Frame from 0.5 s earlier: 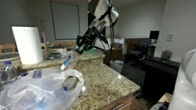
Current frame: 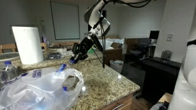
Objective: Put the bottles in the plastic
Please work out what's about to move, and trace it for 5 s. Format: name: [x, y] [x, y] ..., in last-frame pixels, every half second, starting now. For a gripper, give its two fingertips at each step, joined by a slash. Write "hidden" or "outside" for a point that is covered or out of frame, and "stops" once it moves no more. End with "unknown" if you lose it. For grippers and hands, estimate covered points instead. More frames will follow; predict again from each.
clear bottle with blue cap: [64, 71] [53, 78] [42, 84] [38, 88] [38, 88] [39, 89] [40, 89] stops
gripper: [75, 63]/[72, 61] [65, 67]/[62, 64] [52, 75]/[48, 72] [50, 75]/[47, 72] [53, 75]/[46, 70] [59, 71]/[50, 64] [63, 69]/[52, 65] [71, 55]/[60, 52] [87, 43]/[77, 41] [107, 44]/[96, 44] [110, 46]/[99, 46]

